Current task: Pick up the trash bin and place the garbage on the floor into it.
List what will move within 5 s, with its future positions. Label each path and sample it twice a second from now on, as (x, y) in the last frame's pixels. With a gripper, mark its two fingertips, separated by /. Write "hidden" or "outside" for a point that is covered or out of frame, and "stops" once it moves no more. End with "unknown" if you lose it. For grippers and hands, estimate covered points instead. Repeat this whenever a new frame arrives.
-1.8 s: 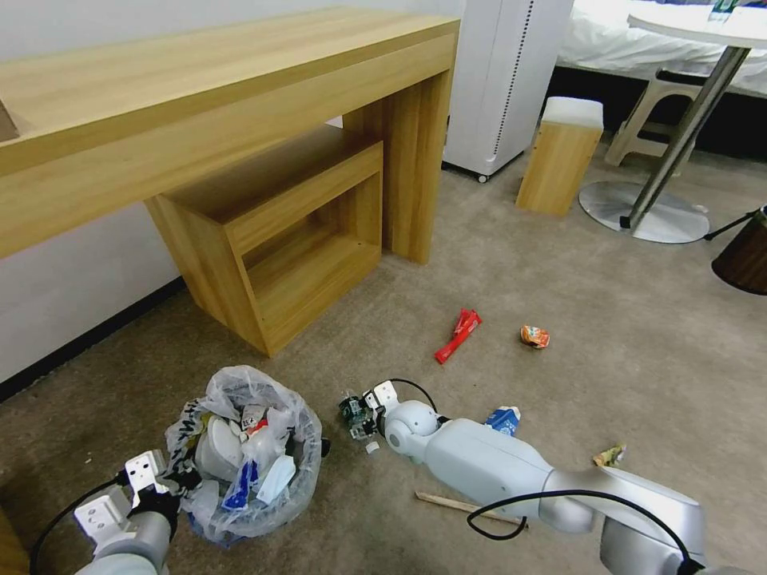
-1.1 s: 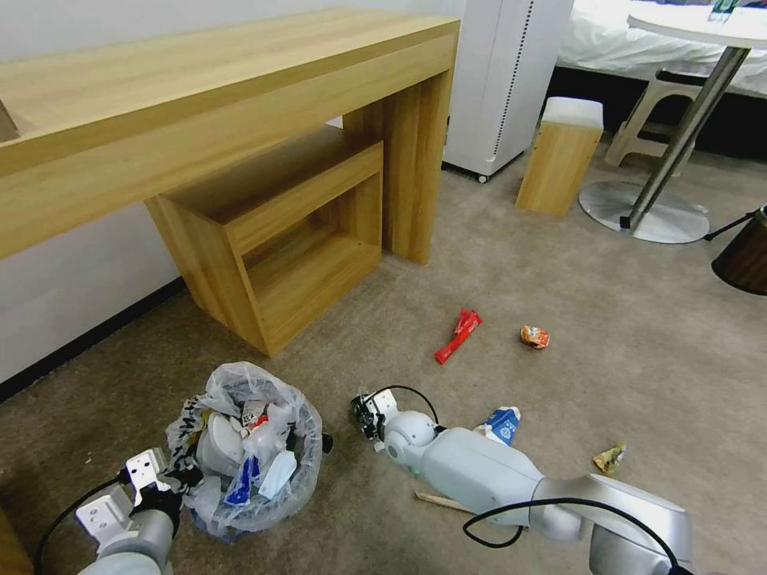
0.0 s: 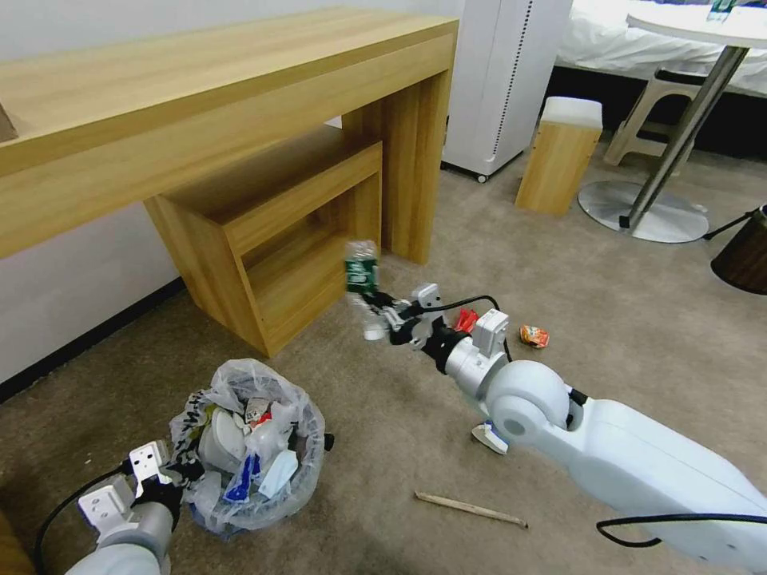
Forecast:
trash bin with plastic liner: (249, 448) (252, 456) (252, 461) (250, 458) (250, 457) (255, 461) stops
plastic bottle with green label: (364, 286) (294, 340) (267, 396) (252, 429) (238, 443) (248, 445) (259, 444) (257, 444) (255, 441) (260, 437) (265, 432)
robot's right gripper: (365, 294)/(362, 296) (290, 347)/(287, 349) (283, 410)/(281, 412) (252, 435)/(250, 437) (244, 451)/(242, 453) (259, 449)/(257, 451) (269, 450)/(267, 452) (269, 442)/(254, 455) (267, 425)/(225, 465) (267, 429)/(220, 477) (285, 425)/(245, 474)

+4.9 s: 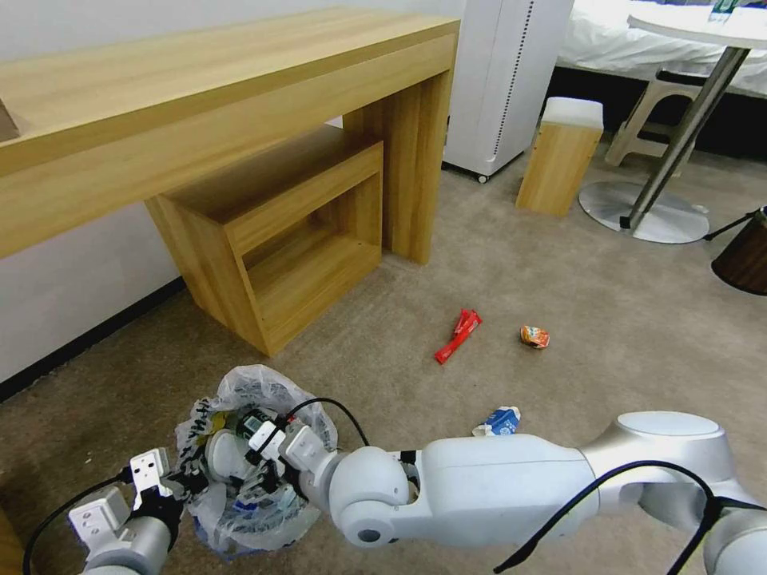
trash bin with plastic liner: (256, 462) (258, 457) (257, 454) (255, 452) (256, 452) (262, 455) (260, 454) (263, 446) stops
plastic bottle with green label: (264, 434) (267, 428) (267, 426) (267, 425) (269, 426) (274, 429) (272, 428) stops
robot's left gripper: (204, 451)/(204, 451) (208, 446)/(208, 446) (204, 446)/(204, 446) (200, 443)/(200, 443) (201, 443)/(201, 443) (209, 444)/(209, 444) (205, 443)/(205, 443) (204, 442)/(204, 442) (214, 434)/(214, 434) stops
robot's right gripper: (276, 427)/(234, 477) (286, 427)/(244, 476) (237, 380)/(187, 427) (381, 213)/(333, 217) (487, 208)/(445, 197) (540, 280)/(495, 271) (529, 401)/(480, 402) (542, 448)/(498, 469) (534, 450)/(505, 485) (498, 462)/(473, 501) (493, 471)/(469, 509)

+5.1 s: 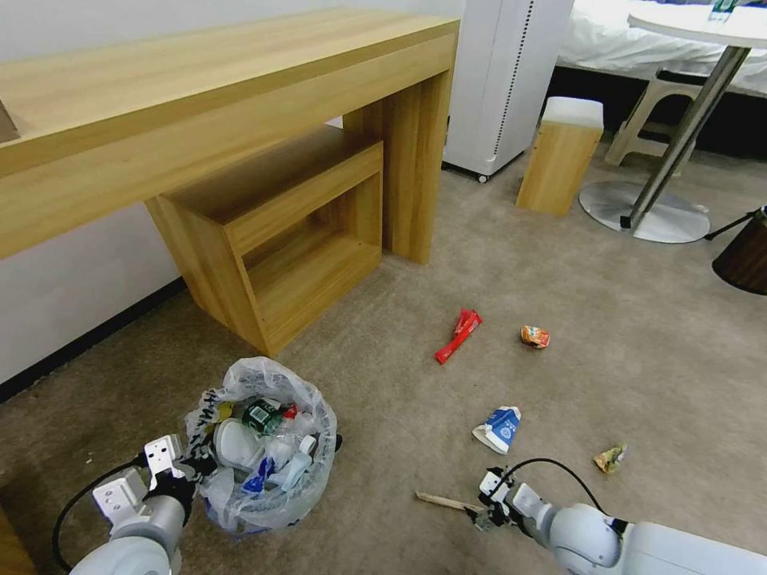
wooden stick: (471, 509) (471, 509) (471, 509) (471, 509) (471, 509) (470, 504) (465, 484) (437, 406) (375, 330) (305, 347) (241, 368)
robot's right gripper: (489, 471)/(465, 509) (476, 478)/(455, 513) (471, 490)/(456, 513) (469, 499)/(460, 514) (472, 502)/(463, 517) (471, 508)/(468, 512) (469, 488)/(467, 490) (452, 419)/(452, 420) (366, 316)/(366, 317) (295, 328)/(295, 328) (239, 376)/(239, 377)

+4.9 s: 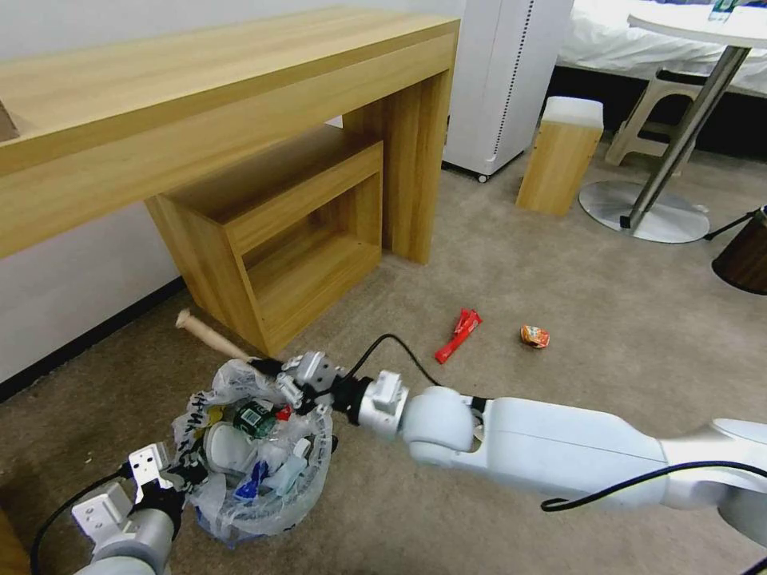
wooden stick: (249, 361) (207, 398) (214, 420) (241, 426) (230, 431) (224, 437) stops
crushed blue paper cup: hidden (499, 430) (499, 430) (499, 430) (499, 430) (499, 430) (499, 430) (496, 429) (486, 425) (475, 421) (465, 417)
robot's right gripper: (249, 368)/(249, 368) (212, 400)/(212, 400) (215, 423)/(215, 423) (241, 428)/(241, 428) (256, 420)/(247, 440) (250, 374)/(219, 421) (350, 232)/(299, 251) (508, 216)/(456, 222) (591, 274)/(534, 275) (602, 293)/(544, 291) (599, 294)/(542, 292)

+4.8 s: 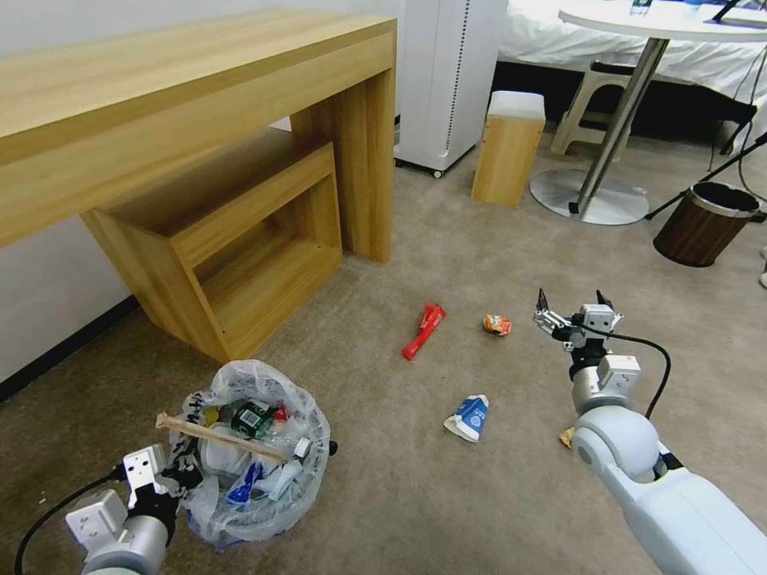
crushed blue paper cup: (469, 418) (460, 417) (452, 415) (451, 425) (455, 462) (463, 503) stops
robot's right gripper: (599, 293)/(542, 291) (601, 299)/(543, 296) (604, 308)/(546, 305) (599, 310)/(543, 307) (595, 311)/(539, 309) (588, 310)/(532, 308) (523, 388)/(477, 374) (515, 477)/(469, 455) (510, 481)/(465, 465) (487, 490)/(443, 478) (461, 496)/(437, 491)

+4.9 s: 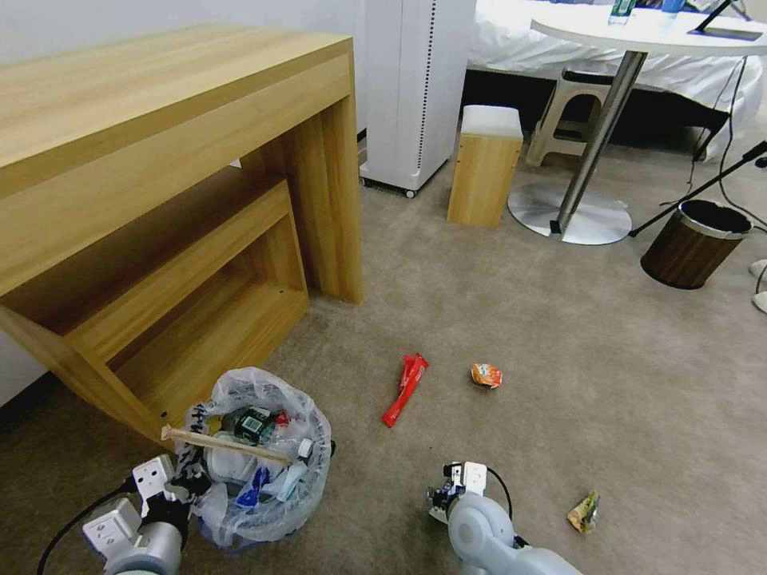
wooden stick: (225, 446) (226, 446) (226, 446) (226, 446) (229, 446) (222, 449) (218, 459) stops
crushed blue paper cup: (457, 501) (459, 500) (430, 399) (400, 298) (304, 373) (273, 446) (267, 452) (273, 468) (278, 477) stops
robot's right gripper: (462, 496)/(433, 490) (465, 491)/(461, 490) (457, 395)/(457, 395) (387, 295)/(387, 295) (298, 389)/(298, 389) (273, 447)/(273, 447) (260, 457)/(252, 464) (274, 423)/(237, 452) (362, 316)/(312, 322) (466, 300)/(423, 285) (515, 332)/(474, 308)

